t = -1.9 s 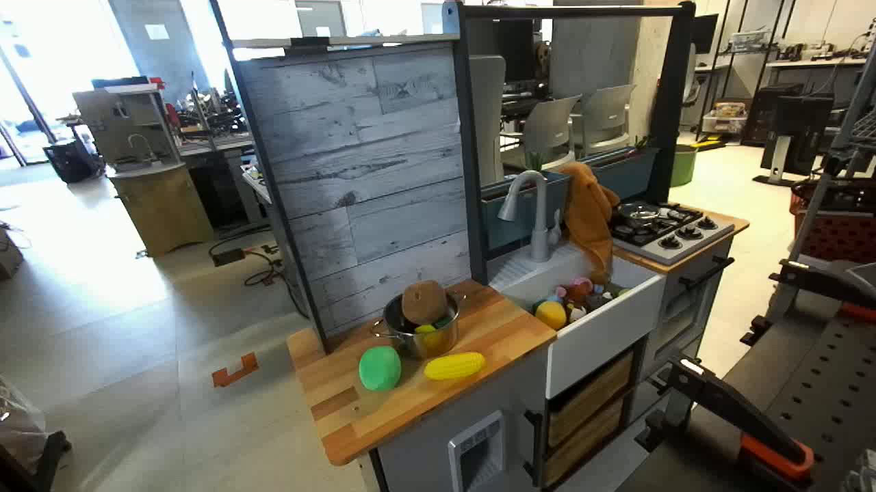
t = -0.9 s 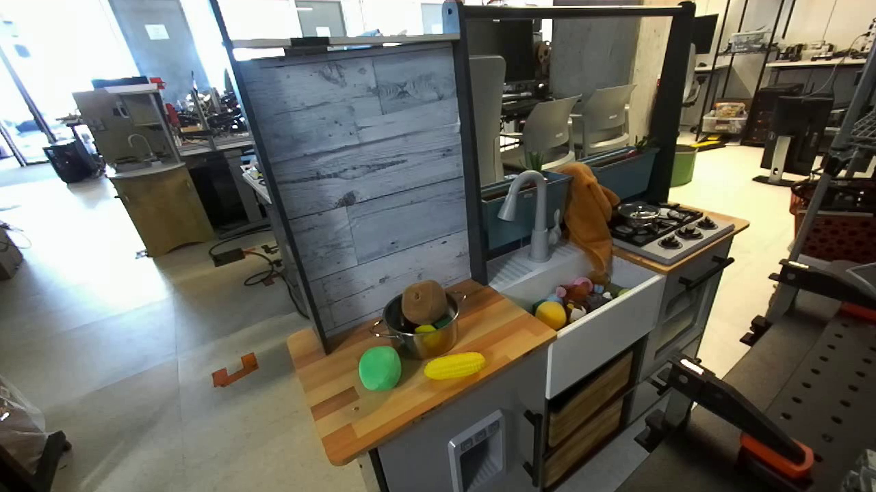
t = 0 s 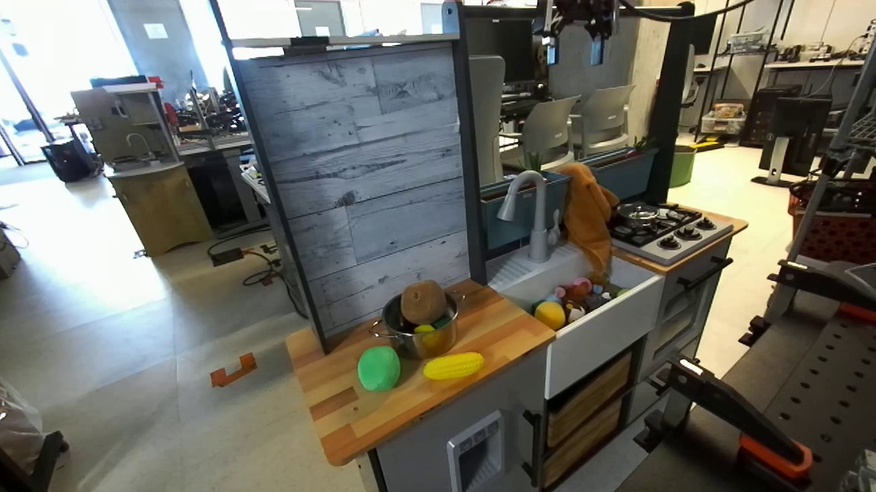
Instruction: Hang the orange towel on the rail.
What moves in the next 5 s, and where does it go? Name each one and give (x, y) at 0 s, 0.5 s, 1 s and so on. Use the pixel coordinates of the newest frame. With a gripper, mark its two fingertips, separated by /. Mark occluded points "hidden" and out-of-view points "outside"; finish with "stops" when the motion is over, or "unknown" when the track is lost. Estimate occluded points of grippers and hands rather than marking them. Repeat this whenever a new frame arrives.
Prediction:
black robot gripper: (552, 63)/(597, 63) (609, 100)/(653, 88) (644, 137)/(681, 122) (590, 158)/(628, 151) (551, 168)/(590, 167) (555, 164)/(597, 168) (566, 167)/(611, 175) (574, 170)/(617, 180) (578, 172)/(613, 180) (584, 174)/(608, 180) (590, 177)/(603, 180)

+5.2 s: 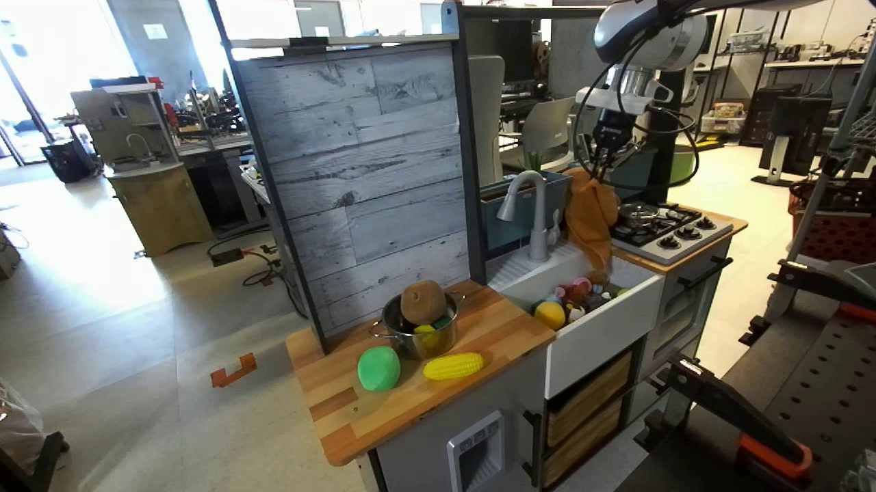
orange towel: (590, 217) (588, 211) (583, 194) (582, 184) (583, 181) (586, 175) (594, 164) (602, 152) (602, 137) (588, 126) (591, 133)
black robot gripper: (593, 178)/(601, 180) (586, 169)/(592, 171) (588, 146)/(593, 148) (590, 131)/(596, 134) (592, 127)/(597, 128) (594, 121)/(599, 122) (599, 109)/(605, 110) (604, 97)/(610, 99) (599, 79)/(604, 81) (582, 68)/(588, 70) (588, 74)/(594, 77)

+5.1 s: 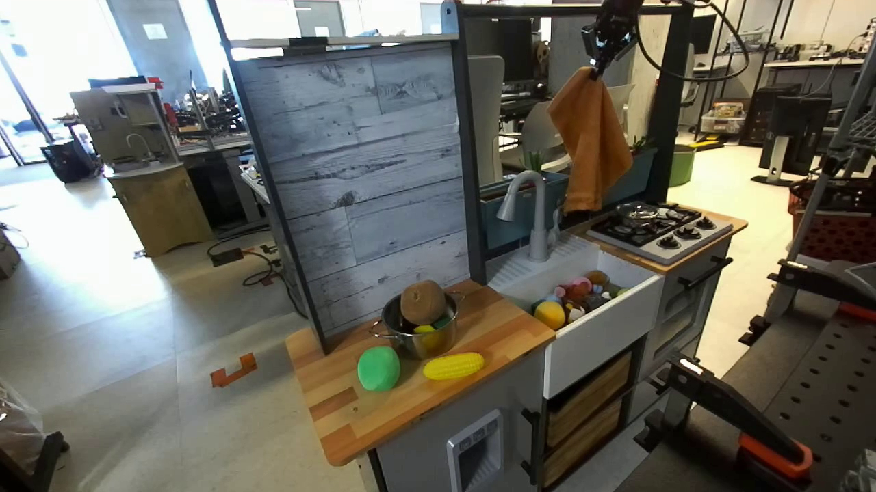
orange towel: (593, 135) (610, 153) (623, 164) (605, 137) (587, 109) (566, 75) (505, 29) (528, 29) (541, 33) (547, 37) (554, 41)
black robot gripper: (591, 77)/(597, 79) (611, 94)/(617, 95) (626, 105)/(632, 105) (606, 74)/(612, 74) (586, 43)/(592, 44) (571, 18)/(576, 19) outside outside outside outside outside

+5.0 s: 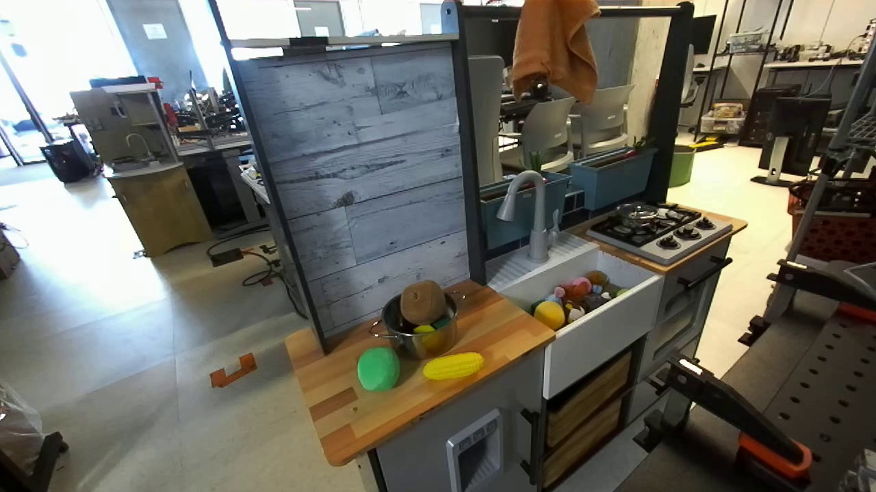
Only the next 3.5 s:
orange towel: (554, 41) (554, 51) (553, 61) (549, 37) (554, 14) (564, 49) stops

